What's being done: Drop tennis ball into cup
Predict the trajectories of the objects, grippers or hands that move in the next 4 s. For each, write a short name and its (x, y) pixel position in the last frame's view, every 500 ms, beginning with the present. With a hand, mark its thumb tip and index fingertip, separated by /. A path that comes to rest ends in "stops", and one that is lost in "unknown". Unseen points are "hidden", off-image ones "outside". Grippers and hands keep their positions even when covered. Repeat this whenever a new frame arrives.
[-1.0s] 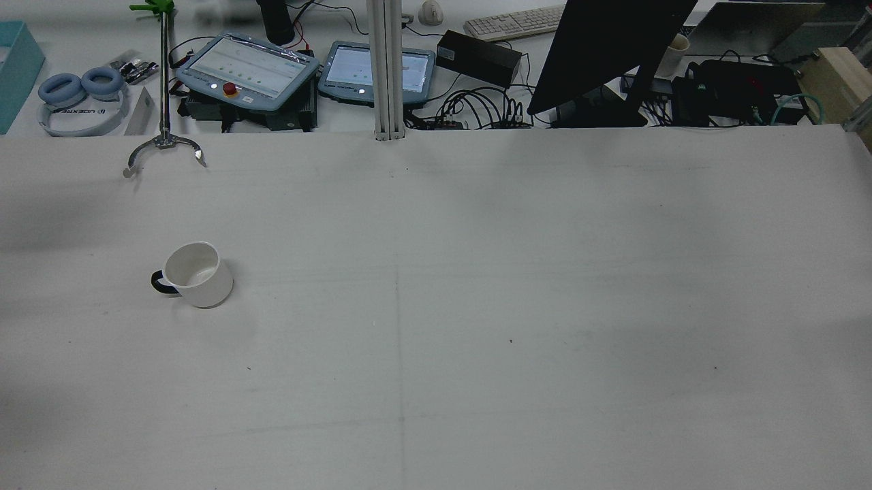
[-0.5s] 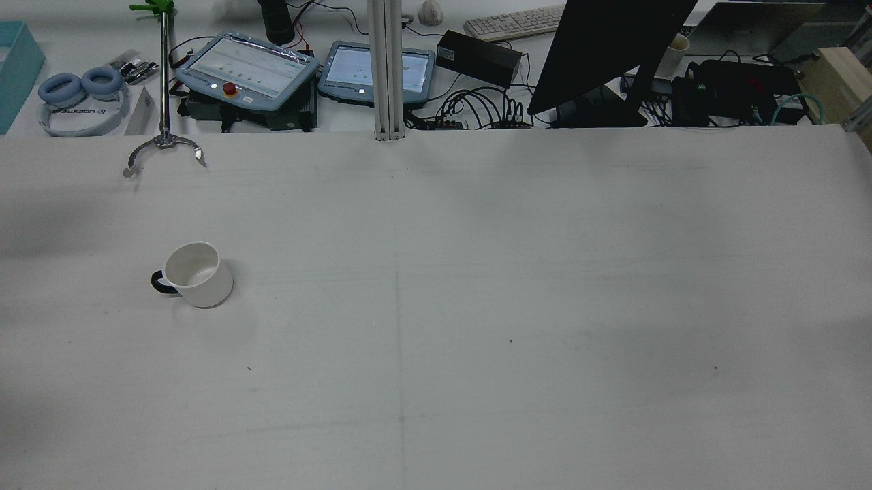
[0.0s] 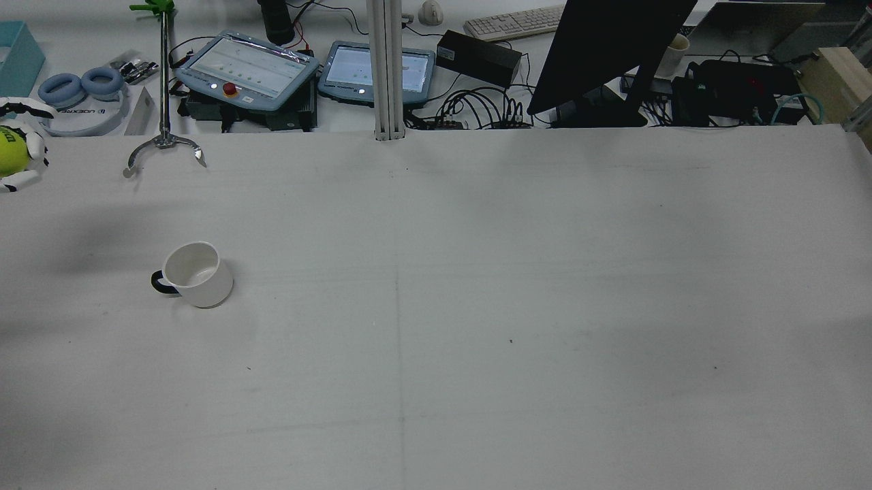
yellow tennis ball: (4, 150) (110, 202) (143, 209) (162, 222) (163, 226) (173, 233) (198, 271) stops
five-fingered robot hand: (38, 174)/(53, 116) (145, 226)/(164, 170) (173, 226)/(197, 177) (189, 238)/(218, 183) (189, 240)/(217, 178) (194, 241)/(218, 177) (180, 243)/(204, 171) (108, 174)/(129, 114) (16, 128)/(34, 63)

